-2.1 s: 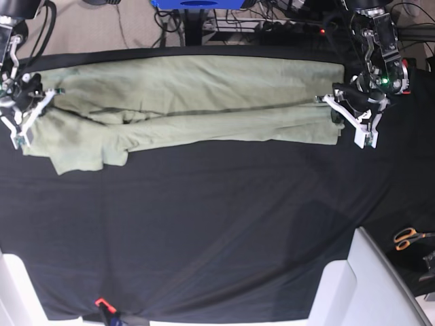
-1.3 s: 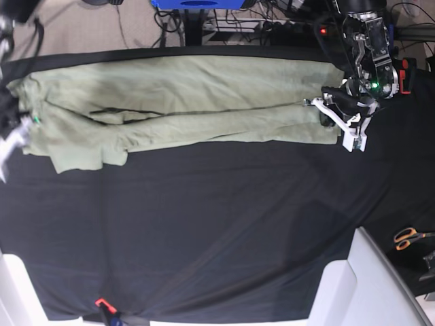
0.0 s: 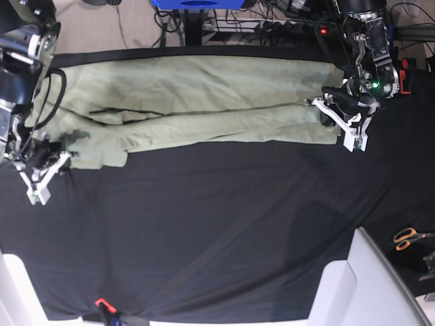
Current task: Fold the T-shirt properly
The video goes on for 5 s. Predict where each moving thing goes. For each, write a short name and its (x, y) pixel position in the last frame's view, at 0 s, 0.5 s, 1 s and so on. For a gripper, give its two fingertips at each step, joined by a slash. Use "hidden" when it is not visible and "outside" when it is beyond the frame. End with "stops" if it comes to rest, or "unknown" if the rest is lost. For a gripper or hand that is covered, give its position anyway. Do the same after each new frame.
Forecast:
light green T-shirt: (175, 105) (175, 105) (176, 104) (176, 103) (177, 103) (177, 103) (177, 103) (183, 103) (207, 103) (207, 105) (199, 105)
robot's left gripper: (325, 123)/(324, 123) (324, 122)/(323, 122) (323, 121)/(322, 121) (323, 119)/(322, 119) (323, 119)/(322, 119) (346, 121)/(311, 119) (351, 104)/(321, 109) (321, 107)/(313, 109) (375, 124)/(373, 124) (326, 115)/(323, 115) (253, 126)/(250, 125)
robot's right gripper: (68, 170)/(67, 170) (52, 154)/(51, 154) (57, 120)/(56, 120) (55, 122)/(36, 125) (63, 111)/(43, 113) (64, 110)/(43, 112) (65, 104)/(44, 107) stops

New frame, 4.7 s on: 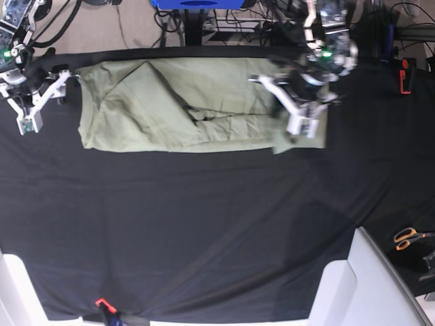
robot's left gripper: (281, 117)/(277, 117) (245, 117)/(241, 116) (243, 120)/(240, 119) (231, 119)/(213, 113) (222, 121)/(214, 118) (281, 91)/(281, 91) (284, 100)/(284, 100) (249, 143)/(249, 143) (278, 149)/(278, 149) (382, 87)/(382, 87) (376, 75)/(376, 75)
robot's right gripper: (64, 106)/(44, 108) (64, 106)/(44, 108) (64, 106)/(44, 108) (64, 106)/(44, 108) (64, 106)/(43, 109) (63, 110)/(43, 112) (63, 109)/(43, 112) (64, 109)/(44, 112) (69, 109)/(47, 113) (88, 125)/(62, 122) (93, 117)/(73, 111)

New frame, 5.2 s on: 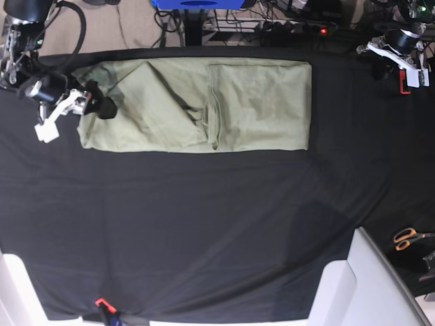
light green T-shirt: (194, 105) (194, 105) (193, 105) (189, 103) (200, 102) (215, 102) (220, 102) (222, 103) stops
robot's left gripper: (376, 79)/(376, 79) (376, 78)/(376, 78) (376, 78)/(376, 78) (375, 78)/(375, 78) (376, 78)/(376, 78) (375, 76)/(375, 76) (350, 85)/(350, 85) (305, 102)/(305, 102) (291, 101)/(291, 101) (292, 99)/(292, 99) (351, 85)/(351, 85)
robot's right gripper: (110, 118)/(90, 112) (114, 114)/(99, 111) (111, 110)/(110, 110) (82, 113)/(81, 113) (154, 111)/(152, 112) (192, 114)/(190, 114) (218, 111)/(216, 112) (231, 111)/(229, 112) (242, 110)/(241, 111) (244, 112)/(242, 114) (245, 117)/(243, 118)

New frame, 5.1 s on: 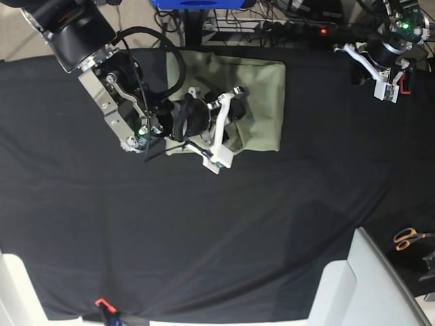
light green T-shirt: (224, 103) (224, 103) (224, 103) (224, 102) (224, 102) (224, 102) (224, 102) (224, 102) (223, 102) (225, 105) (226, 123)
robot's left gripper: (354, 83)/(354, 83) (357, 79)/(357, 79) (357, 78)/(357, 78) (360, 75)/(360, 75) (359, 80)/(359, 80) (359, 80)/(359, 80) (355, 79)/(355, 79) (339, 94)/(309, 91) (276, 109)/(247, 106) (242, 113)/(239, 112) (238, 150)/(236, 147)
robot's right gripper: (243, 116)/(241, 117) (250, 112)/(236, 119) (273, 110)/(249, 120) (250, 134)/(237, 143) (258, 121)/(257, 121) (245, 152)/(245, 152) (240, 197)/(240, 197) (157, 151)/(156, 151) (158, 117)/(157, 117) (146, 102)/(146, 102) (125, 102)/(124, 102)

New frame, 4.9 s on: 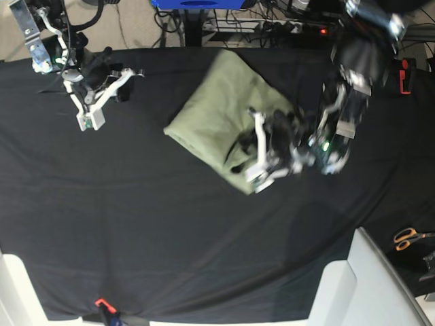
light green T-shirt: (234, 122) (196, 128) (192, 125) (189, 128) (187, 137) (188, 145) stops
robot's left gripper: (243, 142)/(241, 139) (193, 146)/(191, 142) (178, 138)/(177, 135) (186, 164)/(178, 133) (199, 240)/(177, 198) (197, 191)/(179, 151) (208, 208)/(204, 203) (232, 90)/(232, 90) (210, 118)/(209, 118) (193, 110)/(193, 110) (190, 114)/(190, 114)
robot's right gripper: (125, 103)/(125, 103) (124, 101)/(124, 102) (105, 105)/(104, 105) (104, 105)/(104, 105) (106, 106)/(105, 106) (122, 104)/(122, 104) (121, 120)/(121, 120) (180, 131)/(180, 131) (176, 154)/(176, 154) (166, 180)/(166, 180) (141, 199)/(141, 199)

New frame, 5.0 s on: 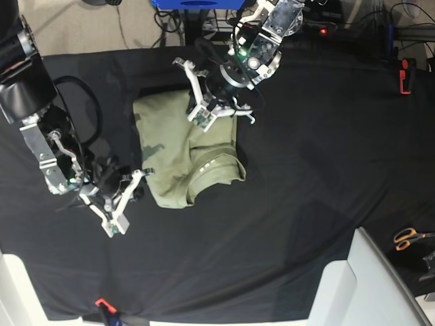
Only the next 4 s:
robot's left gripper: (190, 114)/(190, 114) (213, 153)/(213, 152) (220, 189)/(220, 189) (208, 228)/(208, 228) (284, 118)/(284, 118) (289, 52)/(289, 52) outside outside unknown
robot's right gripper: (141, 199)/(141, 199) (124, 182)/(124, 182) (137, 138)/(136, 138) (164, 129)/(164, 130) (151, 117)/(150, 117) (131, 116)/(131, 117) (110, 16)/(110, 16) outside unknown

